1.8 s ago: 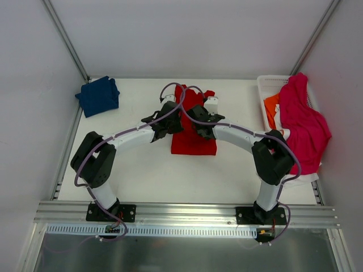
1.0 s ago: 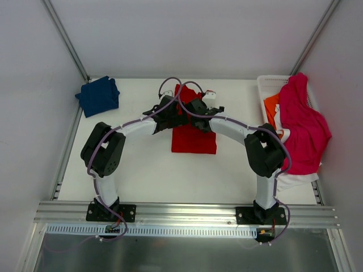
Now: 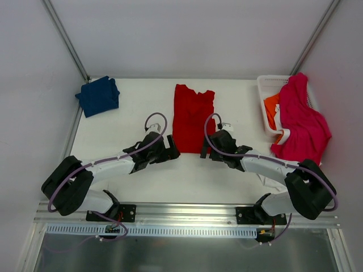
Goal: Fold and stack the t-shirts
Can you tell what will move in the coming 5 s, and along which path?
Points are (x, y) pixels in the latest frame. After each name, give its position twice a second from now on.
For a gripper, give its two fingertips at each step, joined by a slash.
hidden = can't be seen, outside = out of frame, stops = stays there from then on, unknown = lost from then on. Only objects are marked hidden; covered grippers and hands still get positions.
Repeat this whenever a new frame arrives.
red t-shirt: (193, 121) (193, 121) (193, 121) (193, 121) (193, 121) (193, 121) (193, 124) (195, 137) (197, 131) (196, 125) (195, 123)
robot's left gripper: (163, 157)/(179, 153) (166, 156)/(181, 150) (170, 153)/(183, 146) (172, 151)/(185, 145) (173, 150)/(184, 144) (176, 149)/(177, 148) (175, 151)/(175, 151) (176, 159)/(176, 158) (182, 141)/(182, 141) (178, 124)/(178, 123) (179, 109)/(180, 109)
robot's right gripper: (202, 152)/(220, 154) (201, 153)/(218, 156) (202, 148)/(219, 153) (201, 144)/(216, 149) (203, 145)/(212, 148) (207, 148)/(207, 148) (207, 152)/(208, 152) (211, 166)/(212, 166) (216, 150)/(216, 150) (217, 131)/(217, 131) (216, 119)/(216, 119)

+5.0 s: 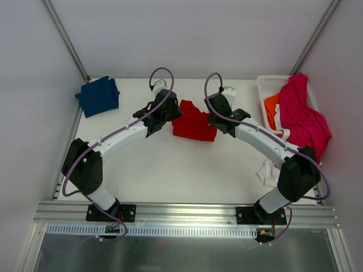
red t-shirt: (195, 123) (196, 119) (196, 115) (196, 114) (198, 114) (201, 115) (205, 116) (192, 109) (168, 98) (142, 96) (116, 89)
robot's left gripper: (179, 110)/(180, 110) (181, 101)/(182, 101) (177, 96)/(185, 92) (157, 89)/(171, 81) (154, 118)/(167, 109) (166, 117)/(178, 108) (191, 119)/(192, 118) (189, 115)/(189, 115) (160, 89)/(160, 89) (133, 93)/(134, 93) (109, 81)/(109, 81)
robot's right gripper: (216, 119)/(216, 119) (217, 110)/(217, 110) (210, 100)/(227, 106) (224, 95)/(241, 101) (235, 111)/(254, 119) (246, 120)/(266, 131) (249, 128)/(269, 138) (251, 130)/(270, 141) (247, 134)/(266, 144) (245, 137)/(263, 148) (242, 138)/(260, 149)

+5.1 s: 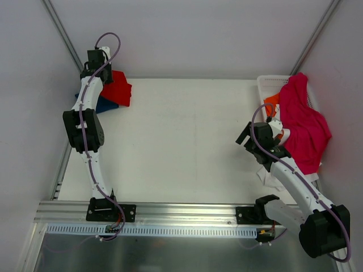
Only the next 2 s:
red t-shirt: (113, 88) (105, 91) (102, 95) stops
robot's left gripper: (108, 80)/(109, 80) (93, 84)/(94, 84) (73, 99)/(90, 94) (63, 105)/(78, 94) (100, 96)/(117, 86)
robot's right gripper: (242, 138)/(259, 149) (241, 139)/(258, 149) (241, 139)/(259, 150) (241, 139)/(258, 150) (227, 120)/(249, 124)

